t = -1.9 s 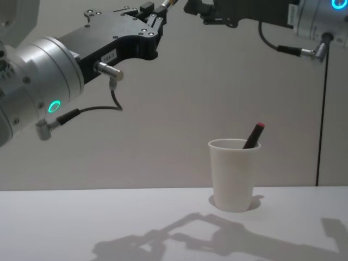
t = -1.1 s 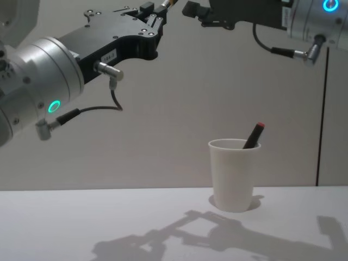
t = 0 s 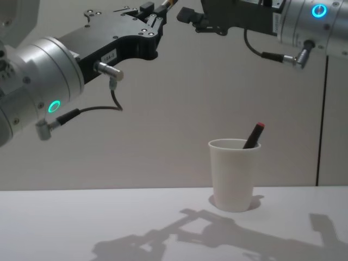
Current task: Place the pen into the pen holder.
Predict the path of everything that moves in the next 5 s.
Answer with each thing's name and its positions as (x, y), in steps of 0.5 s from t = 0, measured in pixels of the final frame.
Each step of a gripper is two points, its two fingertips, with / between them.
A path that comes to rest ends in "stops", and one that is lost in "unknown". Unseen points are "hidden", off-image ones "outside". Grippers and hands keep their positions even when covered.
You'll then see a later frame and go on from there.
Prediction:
left gripper: (150, 5)/(163, 9) (150, 5)/(163, 9) (150, 5)/(163, 9) (150, 5)/(163, 9) (150, 5)/(163, 9) (150, 5)/(163, 9) (150, 5)/(163, 9) (150, 4)/(163, 8) (150, 4)/(163, 8) (145, 4)/(169, 12) (136, 3)/(181, 18)
right gripper: (178, 15)/(183, 0) (182, 13)/(185, 0) (185, 14)/(188, 0) (180, 18)/(182, 0) (177, 16)/(178, 0) (173, 8)/(175, 0) (171, 0)/(173, 0) stops

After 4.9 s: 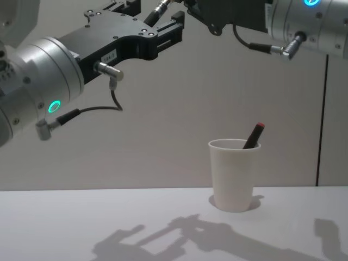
black pen: (168, 1) (172, 1) (200, 13) (241, 24) (272, 33) (262, 38) (251, 51) (243, 80) (235, 128) (226, 162) (225, 164)
right gripper: (171, 0)/(173, 0) (176, 0)/(179, 0) (202, 2)/(206, 0) (239, 8)/(245, 4) (267, 13)/(273, 9) (255, 17)/(262, 15) (243, 30)/(250, 29) (234, 62)/(241, 62) (226, 85)/(237, 85) (218, 95)/(241, 95) (222, 88)/(253, 87)

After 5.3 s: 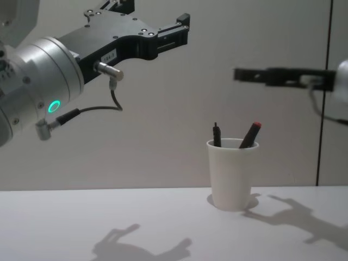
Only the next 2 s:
left gripper: (130, 2)/(186, 20) (130, 4)/(186, 22) (127, 68)/(179, 85) (122, 114)/(173, 131) (122, 115)/(173, 132)
right gripper: (235, 74)/(266, 74) (259, 56)/(298, 55) (263, 80)/(301, 78) (272, 105)/(315, 101) (285, 128)/(332, 121)

